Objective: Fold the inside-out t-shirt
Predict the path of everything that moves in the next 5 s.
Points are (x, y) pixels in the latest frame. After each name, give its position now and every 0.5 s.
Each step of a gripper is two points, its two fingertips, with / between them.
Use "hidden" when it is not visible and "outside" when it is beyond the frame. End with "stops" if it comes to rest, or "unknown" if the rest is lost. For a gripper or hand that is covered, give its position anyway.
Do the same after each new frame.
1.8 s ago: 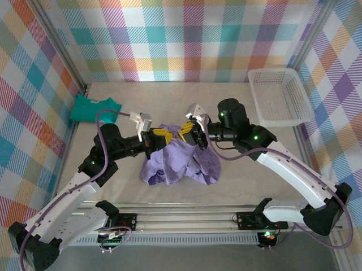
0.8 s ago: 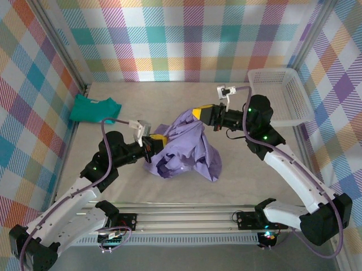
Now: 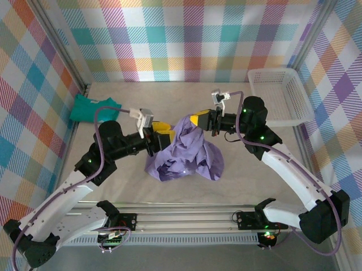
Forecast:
robot's left gripper: (170, 127)/(175, 133) (185, 128)/(189, 131) (187, 126)/(190, 128) (187, 125)/(188, 125) (179, 123)/(179, 123) (174, 120)/(174, 120) (167, 126)/(173, 128) (179, 132)/(179, 132) (178, 133)/(178, 133) (179, 128)/(179, 128) (179, 127)/(179, 127)
robot's right gripper: (192, 117)/(192, 117) (192, 117)/(192, 117) (192, 117)/(192, 117) (194, 117)/(196, 116) (184, 138)/(191, 129) (182, 133)/(183, 133) (188, 128)/(189, 128) (190, 128)/(190, 127) (195, 129)/(196, 127) (197, 135)/(201, 131) (192, 132)/(192, 132)

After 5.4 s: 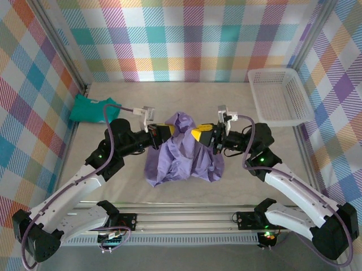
robot's left gripper: (174, 127)/(174, 127) (164, 130)/(173, 133) (168, 129)/(176, 132) (175, 133)/(175, 133) (175, 121)/(175, 121) (174, 118)/(175, 118) (172, 119)/(172, 119) (171, 121)/(171, 121) (171, 124)/(171, 124) (166, 129)/(167, 129) (161, 131)/(170, 134)
robot's right gripper: (193, 131)/(193, 131) (193, 136)/(193, 136) (192, 139)/(192, 138) (196, 128)/(198, 125) (197, 137)/(204, 135) (174, 149)/(181, 150) (173, 140)/(179, 144) (177, 133)/(183, 137) (186, 131)/(186, 131) (184, 122)/(184, 122) (182, 134)/(182, 134)

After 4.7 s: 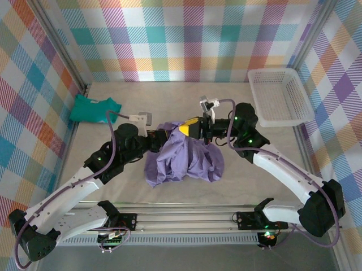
robot's left gripper: (163, 132)/(166, 132) (168, 134)/(176, 138) (181, 134)/(181, 134) (181, 126)/(181, 126) (180, 125)/(180, 125) (180, 124)/(180, 124) (178, 124)/(178, 124) (167, 128)/(168, 128) (170, 122)/(171, 123) (157, 129)/(169, 132) (175, 136)/(182, 140)
robot's right gripper: (181, 128)/(181, 127) (183, 138)/(183, 137) (190, 138)/(190, 137) (192, 132)/(195, 130) (196, 136)/(207, 133) (194, 138)/(207, 136) (202, 133)/(203, 133) (193, 129)/(193, 129) (186, 136)/(186, 136) (187, 131)/(187, 130) (188, 129)/(188, 129)

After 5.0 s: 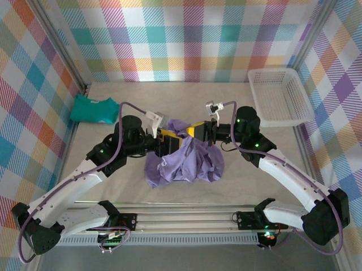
purple t-shirt: (183, 155) (183, 155) (183, 155) (183, 156) (183, 156) (183, 157) (183, 157) (184, 156) (186, 155) (191, 149) (197, 143)
robot's left gripper: (175, 136)/(182, 140) (181, 135)/(183, 136) (181, 132)/(181, 132) (180, 126)/(180, 126) (182, 124)/(182, 124) (183, 127)/(183, 127) (187, 130)/(188, 130) (185, 127)/(185, 128) (166, 127)/(174, 131) (168, 124)/(177, 128) (195, 140)/(202, 145)
robot's right gripper: (188, 129)/(188, 129) (188, 129)/(188, 129) (189, 130)/(189, 129) (193, 128)/(197, 127) (185, 138)/(194, 131) (197, 138)/(198, 137) (192, 143)/(200, 134) (195, 132)/(195, 132) (211, 124)/(211, 123) (212, 108)/(212, 107) (200, 86)/(200, 86)

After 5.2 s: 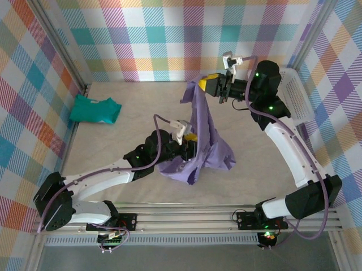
purple t-shirt: (200, 141) (196, 149) (195, 152) (194, 154) (193, 156) (192, 158) stops
robot's left gripper: (197, 137)/(204, 142) (166, 127)/(176, 131) (174, 127)/(184, 131) (178, 121)/(185, 118) (178, 127)/(182, 120) (172, 129)/(176, 120) (132, 136)/(137, 127) (134, 149)/(140, 140) (154, 158)/(158, 148) (162, 155)/(164, 144) (166, 153)/(166, 140)
robot's right gripper: (200, 81)/(200, 81) (203, 98)/(203, 97) (199, 103)/(200, 103) (193, 118)/(194, 118) (192, 111)/(192, 111) (193, 119)/(194, 119) (179, 144)/(180, 144) (186, 140)/(186, 140) (177, 153)/(177, 153) (172, 147)/(172, 147) (170, 145)/(170, 144)

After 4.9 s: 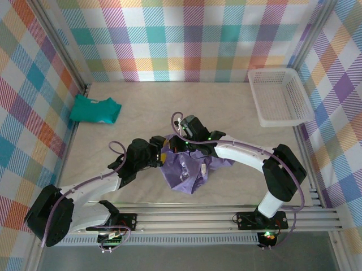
purple t-shirt: (191, 159) (191, 159) (191, 159) (191, 159) (191, 157) (191, 156) (191, 150) (198, 72) (175, 113) stops
robot's left gripper: (165, 153)/(166, 141) (168, 145)/(167, 137) (167, 141)/(166, 139) (166, 142)/(166, 138) (164, 138)/(164, 138) (156, 135)/(156, 134) (146, 114)/(146, 114) (136, 19)/(136, 19) (135, 59)/(135, 59) (129, 68)/(129, 68) (125, 71)/(125, 71)
robot's right gripper: (170, 145)/(170, 145) (171, 146)/(171, 146) (172, 147)/(173, 147) (170, 147)/(171, 146) (170, 149)/(173, 148) (191, 129)/(204, 126) (199, 125)/(200, 125) (200, 94)/(203, 92) (183, 134)/(193, 128) (178, 136)/(189, 131) (197, 127)/(197, 127)

